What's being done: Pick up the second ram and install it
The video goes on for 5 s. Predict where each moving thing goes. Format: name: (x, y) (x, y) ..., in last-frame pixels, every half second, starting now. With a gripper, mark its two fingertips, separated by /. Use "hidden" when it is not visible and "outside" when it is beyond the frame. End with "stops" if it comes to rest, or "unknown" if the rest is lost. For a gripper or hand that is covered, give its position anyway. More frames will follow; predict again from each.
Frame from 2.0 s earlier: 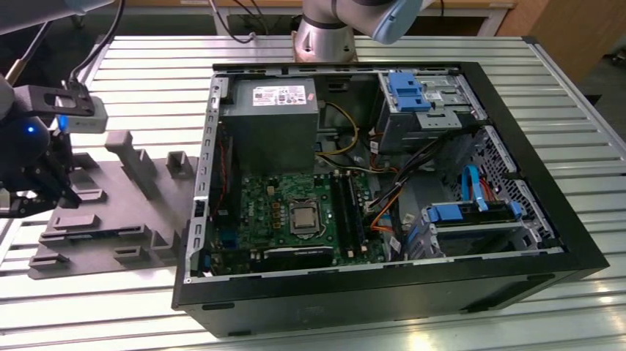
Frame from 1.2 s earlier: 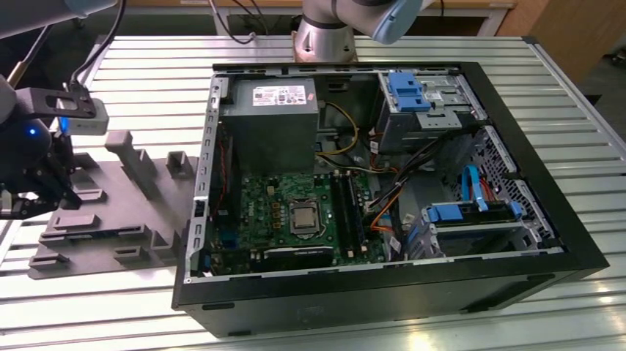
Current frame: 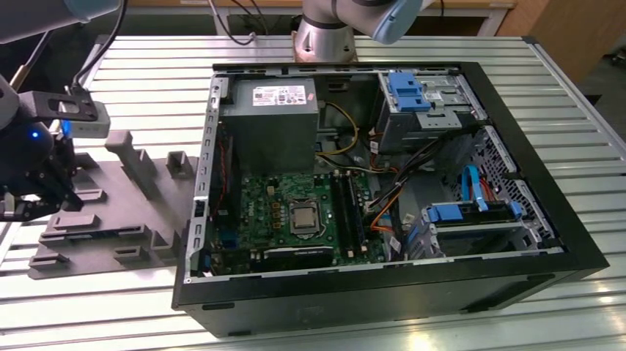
gripper: (76, 213)/(75, 213) (76, 213)/(76, 214) (77, 214)/(77, 215) (78, 215)/(78, 216) (79, 217)/(79, 217) (80, 218)/(80, 219) (81, 220)/(81, 220) (81, 222)/(81, 223) (81, 225)/(81, 225) stops

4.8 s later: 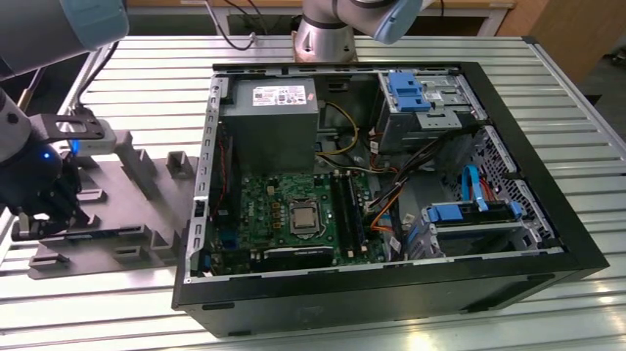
gripper: (82, 228)/(82, 228) (82, 230)/(82, 230) (82, 231)/(82, 232) (82, 232)/(82, 232) (82, 232)/(82, 232) (83, 227)/(81, 237) (85, 225)/(81, 241) (87, 226)/(83, 243) (89, 228)/(85, 245) stops

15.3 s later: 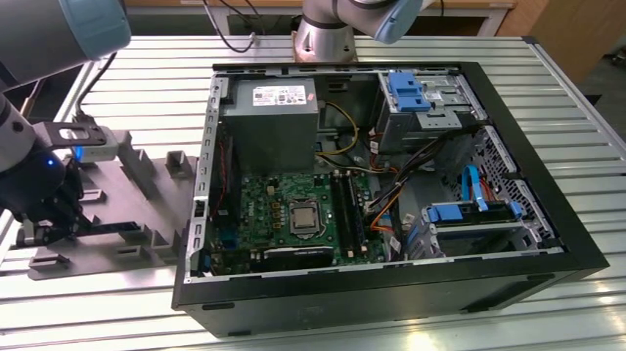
gripper: (84, 234)/(84, 235) (84, 233)/(83, 234) (83, 232)/(83, 234) (82, 232)/(81, 233) (81, 231)/(81, 232) (80, 230)/(80, 231) (79, 229)/(79, 230) (78, 229)/(78, 230) stops

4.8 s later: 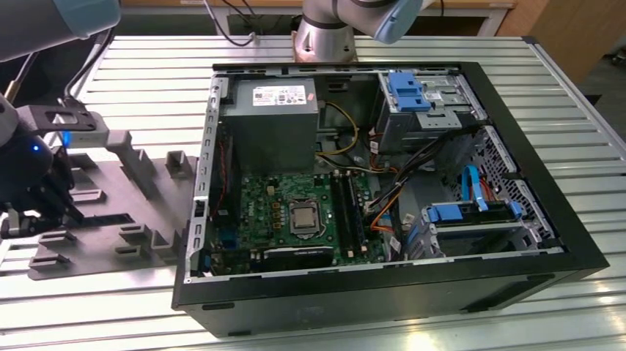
RAM stick: (79, 222) (78, 220) (77, 219) (75, 217) (74, 216) (72, 214) (70, 212) (68, 211) (66, 209) (64, 207) (62, 205)
gripper: (75, 226)/(75, 227) (73, 225)/(73, 226) (72, 223)/(71, 225) (70, 222)/(69, 223) (68, 220)/(67, 221) (65, 218)/(65, 220) (63, 217)/(63, 218) (61, 215)/(61, 216) (59, 214)/(59, 215) (57, 211)/(57, 213) (55, 209)/(54, 211)

